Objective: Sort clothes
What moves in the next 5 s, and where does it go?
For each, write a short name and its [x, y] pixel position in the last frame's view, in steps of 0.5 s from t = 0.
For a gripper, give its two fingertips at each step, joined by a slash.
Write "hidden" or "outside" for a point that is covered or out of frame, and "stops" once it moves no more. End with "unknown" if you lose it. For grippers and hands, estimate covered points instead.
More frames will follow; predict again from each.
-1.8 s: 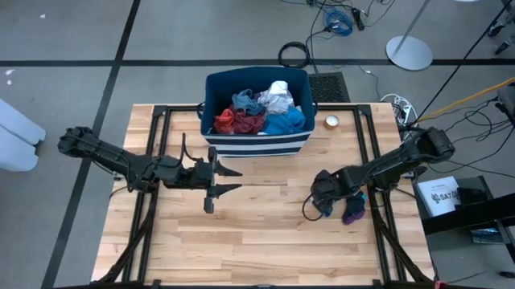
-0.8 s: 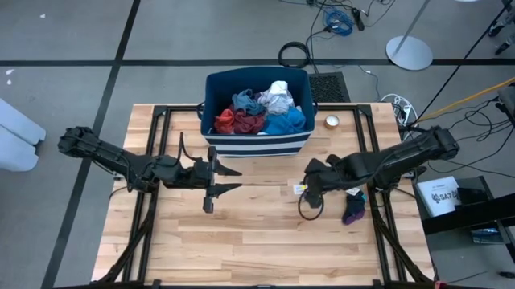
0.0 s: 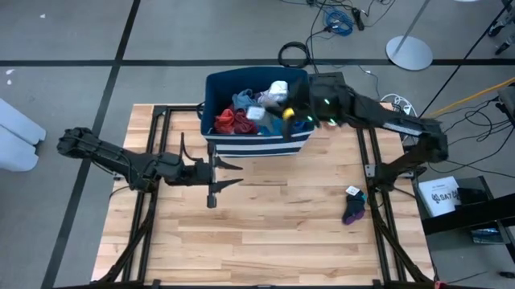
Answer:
gray and teal sock: [266, 120] [255, 112] [245, 104] [237, 98] stops
robot's left gripper: [243, 168]/[244, 179] [241, 150]/[243, 160] [227, 135]/[230, 144] [227, 135]/[230, 144] [227, 135]/[230, 144] [227, 135]/[230, 144] [227, 135]/[230, 144] [227, 135]/[230, 144] [227, 134]/[230, 143] stops
robot's right gripper: [267, 109]/[267, 108] [238, 85]/[239, 84] [230, 88]/[230, 88] [237, 92]/[241, 87] [242, 84]/[248, 74] [268, 129]/[272, 118] [286, 172]/[288, 159] [293, 195]/[296, 182] [338, 203]/[345, 192] [350, 205]/[358, 197] [350, 214]/[361, 208]

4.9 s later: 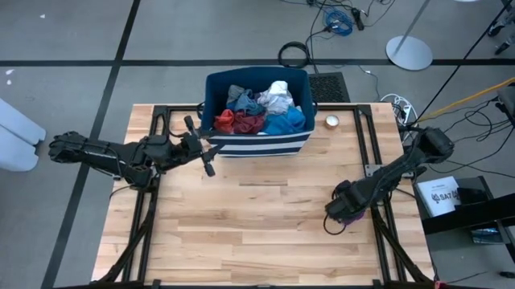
navy and purple sock: [354, 206] hidden hidden hidden [291, 172] [275, 108] [282, 103] [288, 110] [287, 109] [286, 105] [283, 100]
robot's right gripper: [352, 212]/[362, 206] [353, 216]/[357, 214] [333, 217]/[333, 217] [310, 203]/[310, 203] [293, 172]/[293, 172] [278, 100]/[278, 100] [277, 103]/[277, 103] [289, 110]/[289, 110] [284, 110]/[285, 108] [285, 108]/[292, 98] [281, 99]/[290, 86]

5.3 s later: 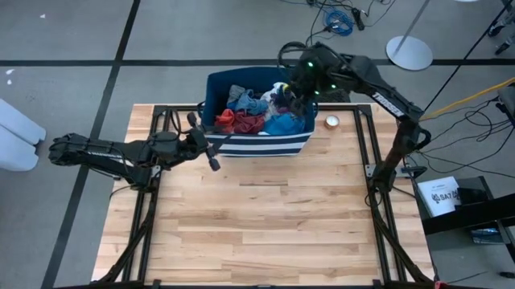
robot's left gripper: [228, 125]/[232, 134] [225, 130]/[228, 139] [208, 136]/[211, 144] [212, 151]/[214, 158] [205, 156]/[207, 162] [205, 160]/[205, 167] [205, 165]/[206, 167] [206, 160]/[206, 162] stops
robot's right gripper: [284, 105]/[292, 91] [308, 131]/[311, 115] [321, 159]/[320, 144] [318, 172]/[317, 159] [331, 173]/[327, 159] [334, 174]/[329, 159] [326, 178]/[322, 164] stops

